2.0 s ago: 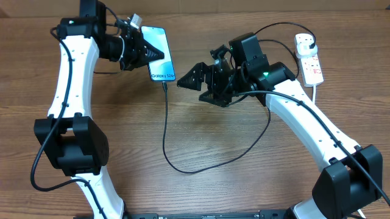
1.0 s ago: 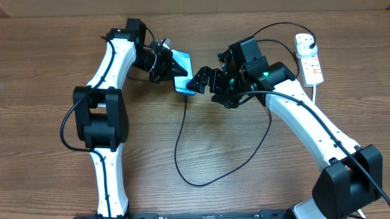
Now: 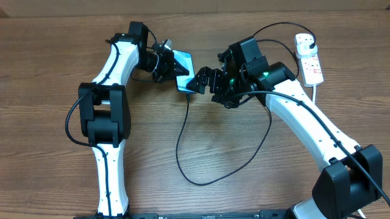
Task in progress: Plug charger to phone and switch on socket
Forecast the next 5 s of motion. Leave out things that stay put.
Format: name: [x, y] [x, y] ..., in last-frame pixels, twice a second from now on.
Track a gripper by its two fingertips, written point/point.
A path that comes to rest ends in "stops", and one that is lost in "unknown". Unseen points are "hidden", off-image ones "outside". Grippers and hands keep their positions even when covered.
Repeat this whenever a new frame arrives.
blue-screen Galaxy phone: [185, 72] [184, 77] [184, 79] [183, 79] stops
robot's left gripper: [187, 73]/[187, 73] [187, 80]/[187, 80] [186, 81]/[186, 80] [182, 83]/[184, 82] [176, 86]/[184, 81] [164, 87]/[173, 80] [146, 86]/[153, 81] [116, 45]/[131, 37] [97, 60]/[127, 46] [97, 64]/[126, 50] [97, 64]/[126, 50]
robot's right gripper: [189, 88]/[212, 98] [190, 89]/[212, 99] [190, 89]/[212, 99] [190, 89]/[213, 99] [192, 89]/[215, 98] [193, 89]/[217, 98] [203, 101]/[224, 107] [203, 107]/[220, 109] [194, 102]/[195, 102] [185, 100]/[185, 100] [188, 105]/[188, 105]

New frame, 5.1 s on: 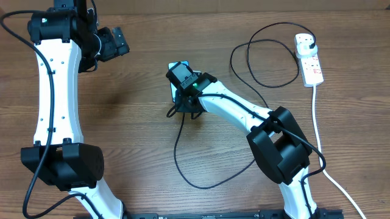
robot's right gripper: [189, 106]/[189, 106] [187, 109]/[187, 109] [186, 108]/[186, 108] [192, 110]/[192, 110] [177, 110]/[180, 110] [179, 112]/[187, 112] [184, 109]/[187, 109] [184, 110]/[187, 110] [184, 109]/[184, 109] [182, 107]/[186, 107] [183, 108]/[194, 108]

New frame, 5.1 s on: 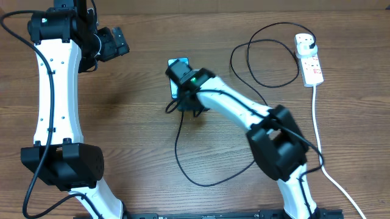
robot's right gripper: [186, 106]/[198, 105] [248, 50]/[279, 61] [347, 36]/[372, 59] [346, 24]/[371, 42] [333, 53]/[360, 64] [322, 57]/[346, 70] [318, 58]/[340, 73] [317, 57]/[338, 73] stops

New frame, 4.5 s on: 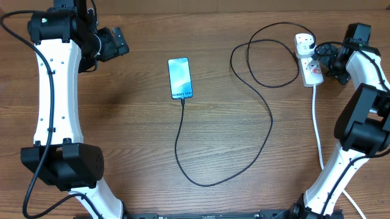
robot's right gripper: [316, 57]/[336, 74] [316, 57]/[336, 74] [315, 58]/[335, 75] [326, 57]/[347, 76] [359, 49]/outside [312, 124]/[345, 141] [308, 130]/[341, 147] [288, 124]/[321, 125] [280, 125]/[313, 118] [274, 123]/[305, 117] [272, 126]/[303, 120]

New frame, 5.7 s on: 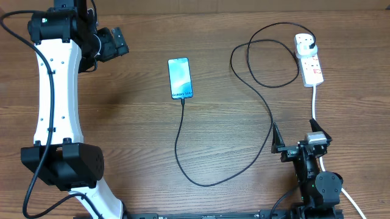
robot's left gripper: [96, 64]/[126, 50] [96, 64]/[126, 50] [94, 65]/[124, 52] [76, 67]/[111, 56] [78, 73]/[113, 62] [85, 105]/[121, 98] [89, 125]/[126, 124] [96, 123]/[131, 124] [94, 123]/[128, 122] [93, 128]/[126, 124] [94, 131]/[127, 127]

